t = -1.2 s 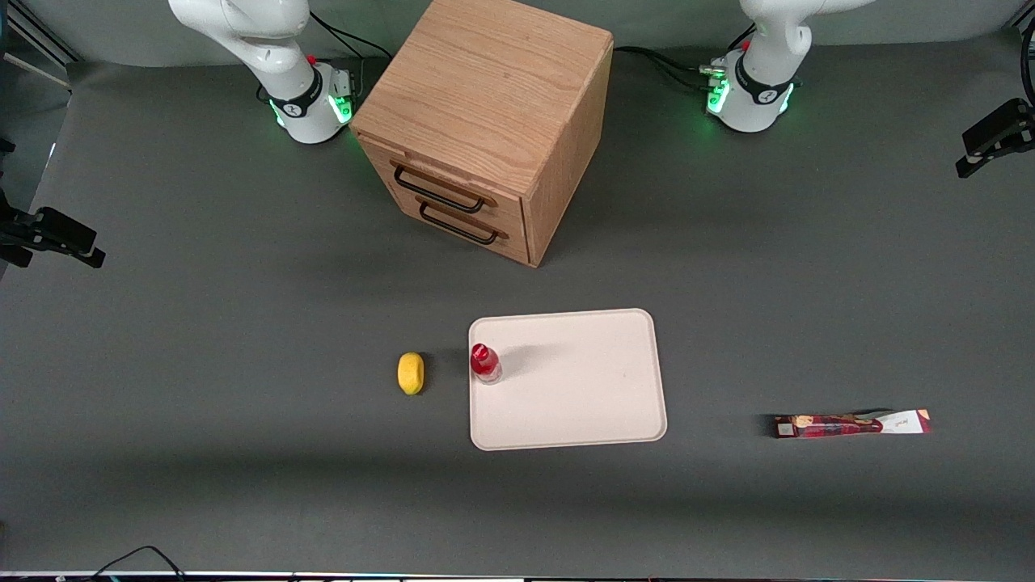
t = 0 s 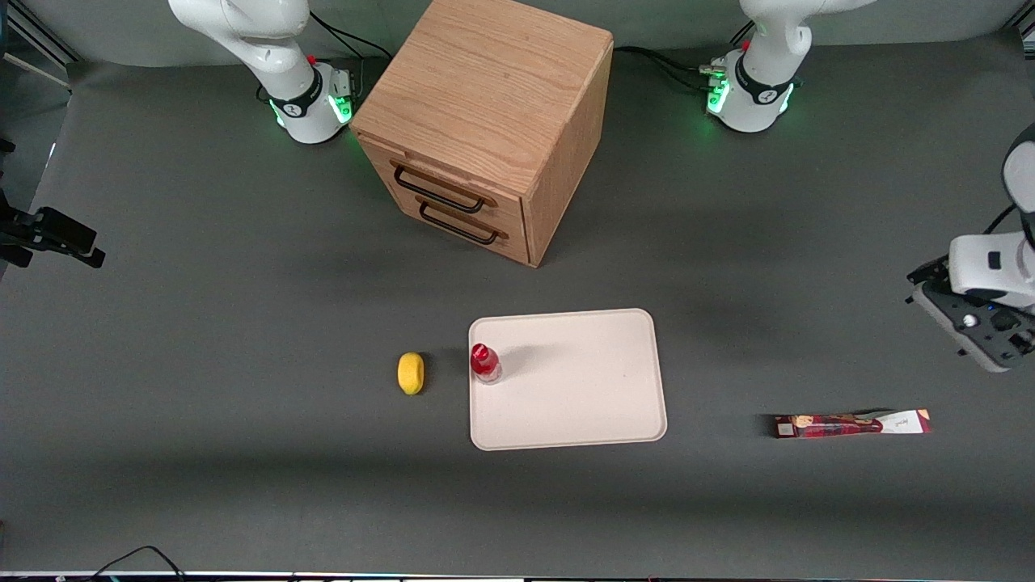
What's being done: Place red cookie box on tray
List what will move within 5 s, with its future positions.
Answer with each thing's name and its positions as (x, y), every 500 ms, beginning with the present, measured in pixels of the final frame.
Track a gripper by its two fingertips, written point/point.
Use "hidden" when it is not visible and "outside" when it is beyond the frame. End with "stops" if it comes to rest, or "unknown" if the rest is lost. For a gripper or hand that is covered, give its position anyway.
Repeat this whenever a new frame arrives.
red cookie box: (852, 424) (852, 424) (852, 424) (852, 424) (852, 424) (854, 426) (861, 416) (869, 403) (797, 375) (697, 360) (651, 379)
gripper: (913, 300)/(961, 347) (888, 359)/(917, 410) (866, 383)/(886, 432) (849, 400)/(867, 446) (846, 406)/(864, 451) (850, 421)/(861, 446) (861, 434)/(863, 437) (870, 410)/(872, 413) (820, 362)/(823, 364) (690, 353)/(693, 354) (643, 379)/(646, 380)

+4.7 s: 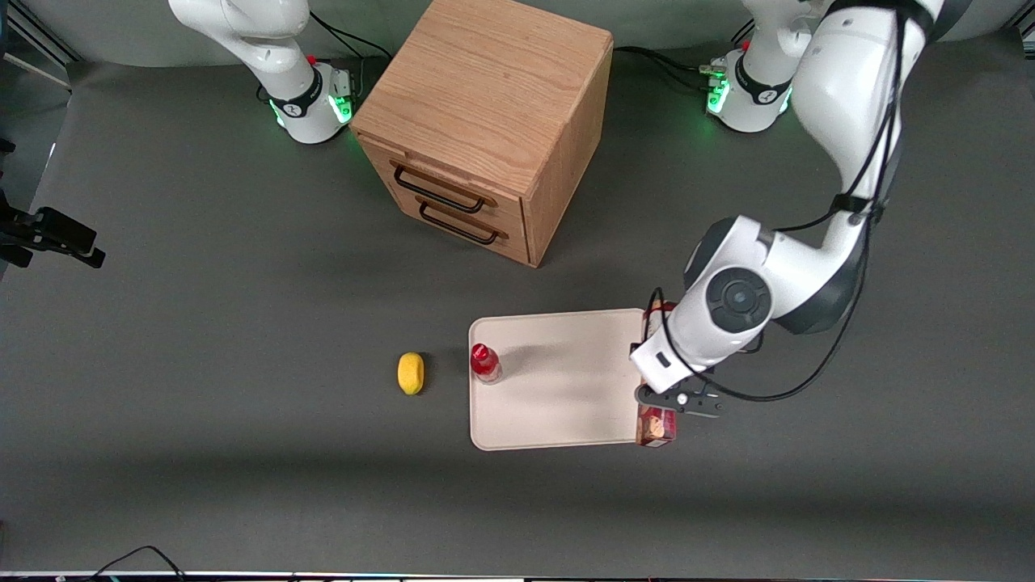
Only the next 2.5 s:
gripper: (658, 368)/(661, 369) (641, 379)/(644, 379) (642, 372)/(645, 372) (635, 370)/(652, 370) (677, 381)/(730, 383) (820, 324)/(885, 322)

